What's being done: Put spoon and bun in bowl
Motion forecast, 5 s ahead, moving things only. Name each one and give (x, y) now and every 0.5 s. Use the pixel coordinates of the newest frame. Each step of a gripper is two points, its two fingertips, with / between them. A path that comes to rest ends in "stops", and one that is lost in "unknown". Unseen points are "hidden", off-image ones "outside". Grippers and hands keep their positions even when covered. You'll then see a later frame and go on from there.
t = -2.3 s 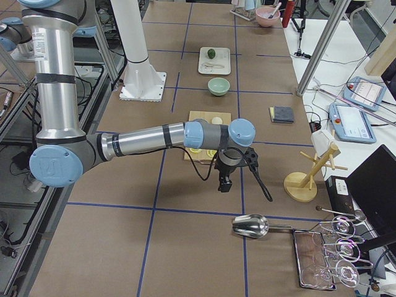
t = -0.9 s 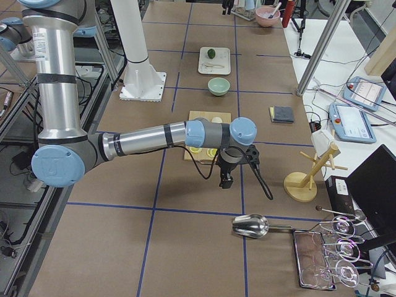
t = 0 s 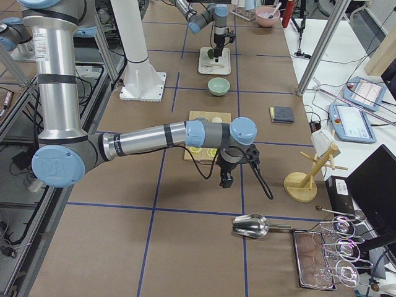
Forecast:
white spoon: (212, 66) (212, 66) (212, 66) (212, 66) (212, 66) (214, 67) (217, 72) (220, 78) (222, 84) (224, 88) (224, 88)
robot's left gripper: (221, 56)/(217, 62) (218, 60)/(215, 67) (220, 61)/(217, 67) (220, 62)/(217, 68) (218, 65)/(218, 66) (220, 65)/(219, 66) (224, 75)/(223, 76) (227, 80)/(226, 81) (227, 78)/(223, 83) (230, 64)/(226, 69) (234, 46)/(229, 52)
robot's right gripper: (218, 165)/(222, 184) (218, 164)/(222, 184) (218, 164)/(222, 184) (218, 164)/(222, 184) (218, 164)/(222, 184) (218, 164)/(222, 183) (219, 159)/(222, 179) (220, 156)/(224, 176) (220, 146)/(223, 165) (221, 131)/(222, 148) (219, 115)/(217, 129)

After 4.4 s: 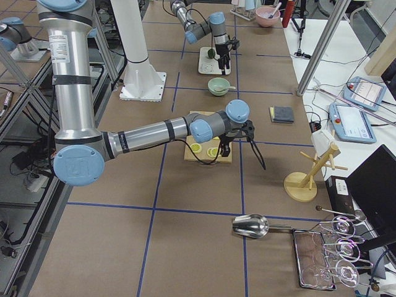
round white bun: hidden hidden hidden (217, 121) (217, 118) (218, 114) (218, 88) (217, 88) (216, 88) hidden hidden
robot's left gripper: (229, 69)/(225, 74) (234, 49)/(229, 55) (234, 44)/(229, 51) (234, 44)/(229, 51) (234, 45)/(229, 51) (234, 44)/(229, 51) (234, 43)/(228, 49) (232, 41)/(227, 47) (231, 41)/(226, 47) (234, 33)/(228, 39) (237, 12)/(230, 18)
robot's right gripper: (221, 135)/(222, 153) (220, 118)/(219, 132) (217, 115)/(215, 128) (216, 115)/(214, 128) (215, 117)/(214, 126) (216, 114)/(215, 116) (216, 85)/(216, 87) (216, 81)/(216, 82) (217, 78)/(215, 87) (218, 80)/(215, 92) (223, 104)/(222, 118)

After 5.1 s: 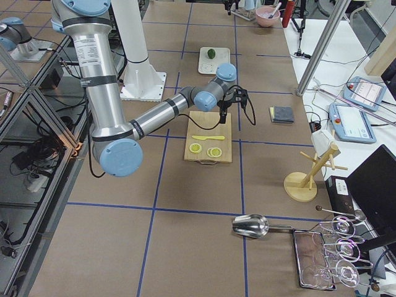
robot's left gripper: (237, 9)/(230, 14) outside/(229, 0) outside outside stops
robot's right gripper: (223, 109)/(223, 124) (220, 141)/(222, 158) (212, 165)/(216, 184) (209, 170)/(213, 190) (209, 171)/(213, 190) stops

